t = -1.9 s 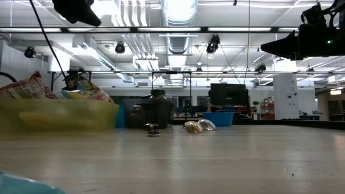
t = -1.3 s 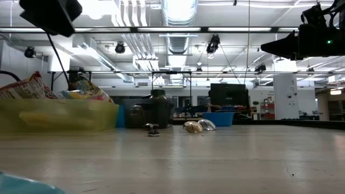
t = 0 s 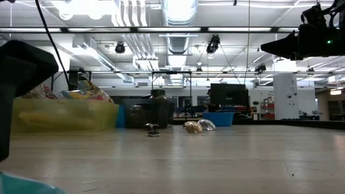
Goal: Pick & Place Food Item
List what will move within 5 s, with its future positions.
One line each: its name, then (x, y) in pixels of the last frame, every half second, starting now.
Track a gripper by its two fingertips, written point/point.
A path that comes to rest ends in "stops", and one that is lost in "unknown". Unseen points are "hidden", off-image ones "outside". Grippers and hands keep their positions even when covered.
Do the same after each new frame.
teal-handled spoon: (16, 184) (16, 184) (37, 168) (59, 151) (86, 84) (108, 31) (116, 43) (114, 57) (112, 70) (111, 83) hidden
robot's left gripper: outside outside outside outside (52, 67)/(51, 67) (117, 30)/(117, 30) (119, 48)/(119, 48) (116, 57)/(116, 57) (108, 72)/(108, 72) (107, 85)/(107, 85) (100, 98)/(100, 98)

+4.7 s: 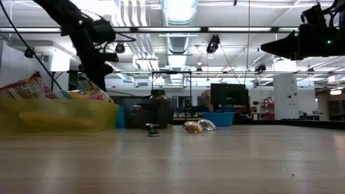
robot's left gripper: (104, 91)/(105, 91) (101, 102)/(101, 103) (99, 106)/(100, 106) (99, 105)/(101, 107) (103, 92)/(107, 93) (107, 76)/(114, 74) (119, 71)/(128, 68) (131, 91)/(142, 87) (149, 110)/(161, 107) (148, 128)/(161, 126) (149, 131)/(161, 130)

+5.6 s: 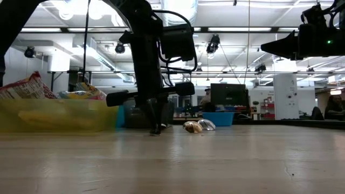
dark metal utensil: (156, 130) (157, 119) (161, 82) (142, 68) (122, 71) (113, 89) (112, 98) hidden hidden hidden hidden
robot's left gripper: (157, 130)/(157, 130) (158, 122)/(159, 122) (163, 87)/(164, 87) (148, 56)/(148, 56) (127, 65)/(128, 65) (114, 88)/(114, 88) (112, 99)/(112, 99) (110, 105)/(111, 106) (108, 104)/(113, 107) (110, 101)/(115, 103) (120, 82)/(127, 81)

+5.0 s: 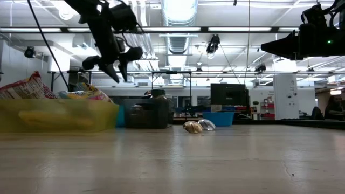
copper spoon: (192, 127) (192, 127) (192, 127) (192, 127) (192, 127) (194, 127) (195, 127) (189, 127) (187, 126) (188, 108) (188, 96)
silver spoon: (205, 125) (205, 125) (205, 125) (205, 125) (205, 125) (205, 125) (205, 125) (205, 125) (205, 124) (207, 111) (220, 120)
robot's left gripper: (119, 83)/(126, 82) (138, 72)/(146, 68) (171, 79)/(180, 76) (184, 100)/(194, 97) (188, 118)/(198, 116) (189, 126)/(198, 124) (187, 127)/(197, 125) (191, 126)/(193, 126) (192, 126)/(193, 126) (193, 111)/(194, 111) (193, 96)/(193, 95)

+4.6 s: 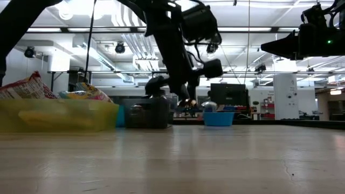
copper spoon: (189, 104) (188, 94) (173, 80) (141, 58) (118, 66) (107, 86) (106, 99) hidden hidden hidden hidden
silver spoon: (208, 107) (223, 123) stops
robot's left gripper: (193, 106)/(194, 106) (193, 96)/(193, 95) (185, 84)/(186, 83) (145, 57)/(146, 57) (124, 69)/(125, 69) (109, 88)/(110, 88) (104, 102)/(104, 102) (103, 105)/(105, 106) (102, 105)/(106, 108) (107, 92)/(111, 95) (120, 62)/(125, 61)

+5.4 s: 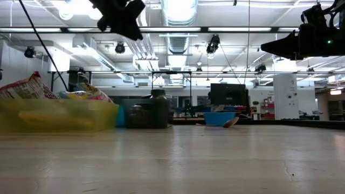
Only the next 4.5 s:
robot's left gripper: (136, 41)/(141, 40) (143, 26)/(148, 23) (137, 26)/(139, 21) (137, 25)/(139, 20) (137, 30)/(138, 25) (136, 30)/(138, 26) (134, 40)/(136, 36) (132, 45)/(133, 41) (131, 47)/(133, 43) (131, 48)/(132, 45)
robot's right gripper: (260, 47)/(261, 49) (260, 48)/(261, 49) (260, 48)/(261, 49) (260, 47)/(261, 49) (260, 47)/(261, 49) (260, 47)/(261, 49) (260, 47)/(261, 49) (261, 43)/(261, 48) (257, 54)/(257, 56) (245, 82)/(244, 79)

